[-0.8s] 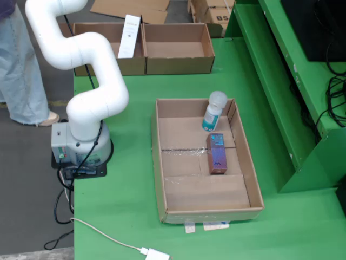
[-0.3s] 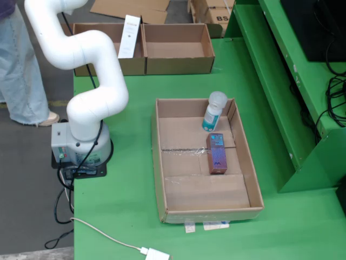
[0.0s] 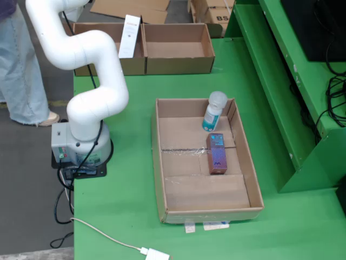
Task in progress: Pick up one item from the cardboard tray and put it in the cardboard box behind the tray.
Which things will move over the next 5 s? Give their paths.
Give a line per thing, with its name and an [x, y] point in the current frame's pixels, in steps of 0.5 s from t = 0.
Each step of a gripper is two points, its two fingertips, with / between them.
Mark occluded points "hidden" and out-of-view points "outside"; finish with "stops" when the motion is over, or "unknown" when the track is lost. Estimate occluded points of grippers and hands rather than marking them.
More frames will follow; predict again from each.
small white patterned carton: [72, 12] [84, 22] [89, 27] [90, 28] [90, 28] [90, 28] [91, 33] [93, 35] [97, 38] [99, 40] [101, 41]
black robot gripper: [64, 5]/[84, 8] [77, 15]/[98, 19] [82, 21]/[104, 25] [83, 22]/[104, 27] [83, 22]/[104, 27] [83, 22]/[104, 27] [84, 27]/[106, 32] [86, 29]/[108, 33] [90, 33]/[111, 37] [92, 35]/[112, 38] [94, 36]/[113, 39]

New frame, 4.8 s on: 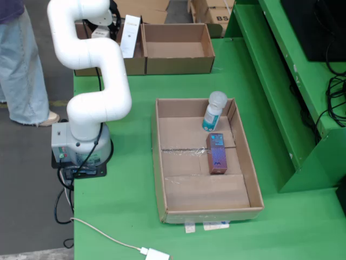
black robot gripper: [94, 36]/[113, 39] [94, 37]/[113, 40] [95, 37]/[114, 41] [95, 37]/[114, 41] [95, 37]/[114, 41] [93, 38]/[117, 41] [89, 37]/[121, 40] [85, 34]/[125, 38] [85, 34]/[125, 38] [85, 33]/[125, 37] [85, 28]/[126, 31]

